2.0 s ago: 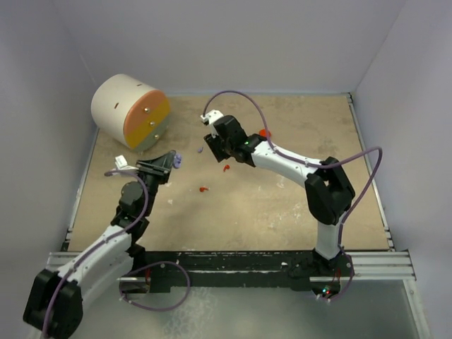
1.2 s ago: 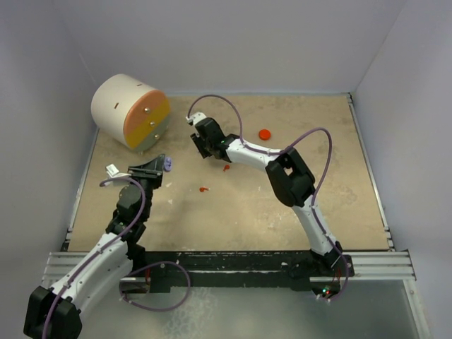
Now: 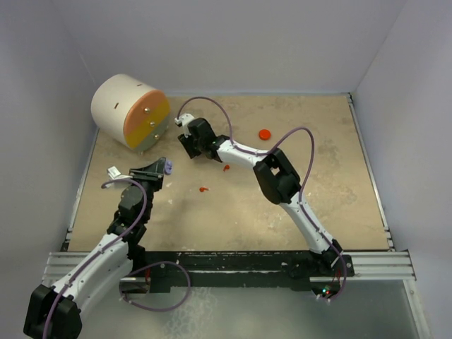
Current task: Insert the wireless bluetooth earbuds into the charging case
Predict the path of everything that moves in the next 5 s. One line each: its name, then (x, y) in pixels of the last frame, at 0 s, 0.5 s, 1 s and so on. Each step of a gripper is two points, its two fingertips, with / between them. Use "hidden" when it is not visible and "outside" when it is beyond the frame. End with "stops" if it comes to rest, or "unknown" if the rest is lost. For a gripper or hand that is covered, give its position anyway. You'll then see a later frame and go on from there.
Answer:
purple charging case: (168, 167) (169, 169) (169, 171) (170, 170) (170, 170) (170, 170) (170, 170) (171, 170) (175, 166) (186, 155) (198, 152)
robot's left gripper: (162, 161)/(163, 158) (163, 162)/(163, 160) (164, 164)/(165, 161) (164, 164)/(165, 161) (165, 164)/(166, 161) (165, 164)/(166, 161) (165, 164)/(166, 161) (165, 164)/(166, 161) (169, 164)/(170, 161) (184, 146)/(185, 143) (196, 146)/(197, 143)
robot's right gripper: (187, 151)/(194, 146) (192, 158)/(198, 152) (199, 158)/(206, 152) (204, 151)/(212, 146) (206, 156)/(214, 151) (206, 158)/(213, 153) (206, 155)/(211, 152) (208, 154)/(210, 153) (218, 153)/(219, 152) (222, 147)/(224, 146) (224, 148)/(226, 147)

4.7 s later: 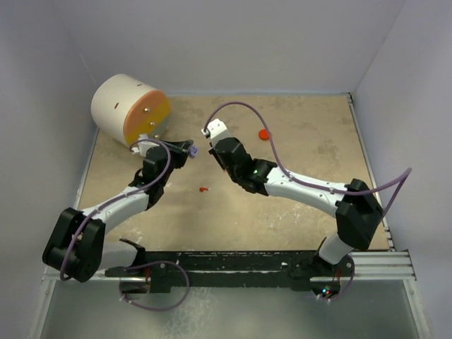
purple charging case: (193, 151) (203, 153) hidden hidden hidden (208, 164) hidden hidden hidden (213, 157) (214, 157)
robot's left gripper: (190, 145)/(191, 141) (201, 146)/(202, 143) (210, 146)/(211, 143) (208, 154)/(209, 151) (207, 154)/(208, 151) (209, 155)/(209, 152) (211, 157)/(211, 154) (211, 155)/(212, 152) stops
robot's right gripper: (223, 148)/(225, 147) (223, 153)/(225, 152) (219, 154)/(221, 153) (220, 161)/(222, 159) (222, 160)/(223, 159) (229, 151)/(231, 149) (227, 145)/(228, 143) (223, 148)/(224, 146) (221, 152)/(222, 150) (222, 156)/(222, 154) (221, 157)/(221, 155)

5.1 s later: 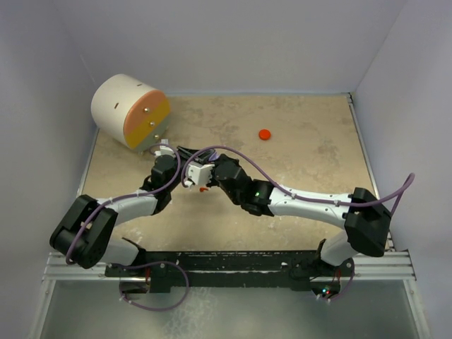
robot's right gripper: (221, 157)/(221, 155) (220, 157)/(221, 155) (220, 159)/(220, 157) (220, 158)/(220, 156) (221, 161)/(221, 159) (219, 163)/(219, 161) (219, 165)/(220, 160) (215, 166)/(223, 143) (232, 149)/(256, 134) (233, 143)/(258, 132) (226, 152)/(248, 140)

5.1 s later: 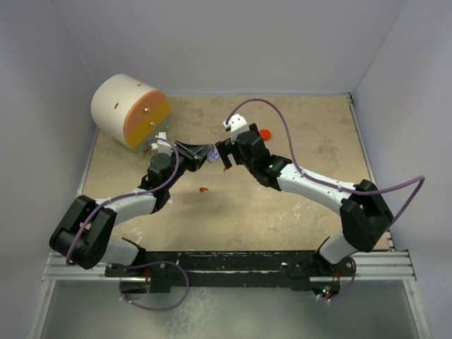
purple charging case: (213, 155) (213, 156) hidden hidden (209, 153) (207, 154) (203, 160) (203, 166) (207, 166) stops
robot's left gripper: (211, 148)/(212, 145) (212, 149)/(213, 147) (213, 149)/(213, 146) (212, 149)/(212, 146) (206, 151)/(205, 148) (204, 151)/(203, 148) (197, 156)/(197, 152) (200, 164)/(200, 161) (202, 163)/(203, 158) (184, 159)/(190, 148) (163, 157)/(168, 151)
robot's right gripper: (225, 152)/(247, 140) (221, 155)/(242, 141) (216, 161)/(237, 147) (208, 163)/(229, 149) (206, 165)/(228, 155) (208, 161)/(231, 152) (224, 159)/(248, 155) (230, 157)/(254, 154) (233, 147)/(256, 145) (237, 128)/(259, 127) (253, 130)/(274, 132)

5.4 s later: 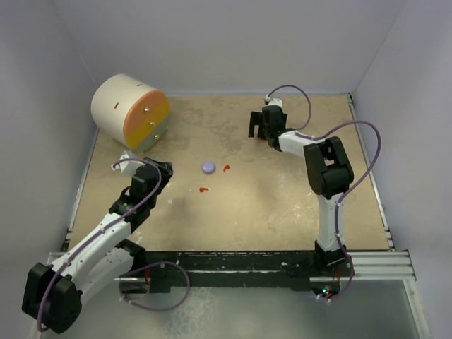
orange charging case: (264, 134) hidden hidden hidden hidden (222, 163) stops
robot's left gripper: (164, 169)/(169, 163) (165, 172)/(169, 166) (166, 174)/(171, 168) (179, 170)/(185, 164) (194, 166)/(201, 160) (200, 163)/(206, 158) (208, 165)/(214, 160) (212, 164)/(217, 160) (215, 163)/(218, 161) stops
robot's right gripper: (252, 131)/(273, 131) (255, 133)/(274, 134) (263, 133)/(270, 133) (244, 148)/(253, 143) (228, 161)/(236, 152) (218, 167)/(224, 157) (216, 169)/(221, 158) stops

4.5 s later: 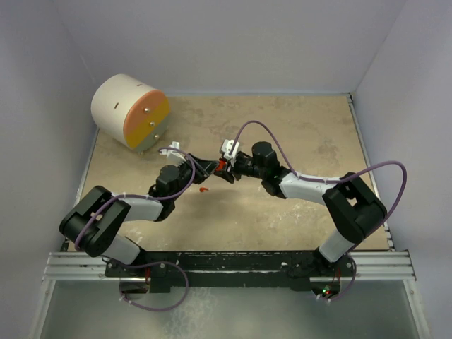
orange charging case: (220, 166) (220, 166) (216, 160) (216, 162) (216, 164) (212, 164) (194, 157) (177, 161) (169, 166) (164, 169) (164, 169)
robot's left gripper: (216, 164)/(219, 162) (216, 163)/(218, 161) (210, 157)/(212, 155) (209, 159)/(212, 157) (211, 160)/(214, 158) (210, 160)/(213, 158) (191, 155)/(193, 152) (171, 159)/(171, 156) (158, 166)/(157, 163) stops
robot's right gripper: (214, 172)/(218, 161) (213, 173)/(219, 159) (223, 168)/(239, 148) (227, 161)/(246, 148) (222, 164)/(241, 152) (216, 164)/(235, 153) (213, 159)/(233, 149) (198, 191)/(214, 179) (196, 193)/(207, 184) (195, 193)/(205, 185) (200, 188)/(207, 182)

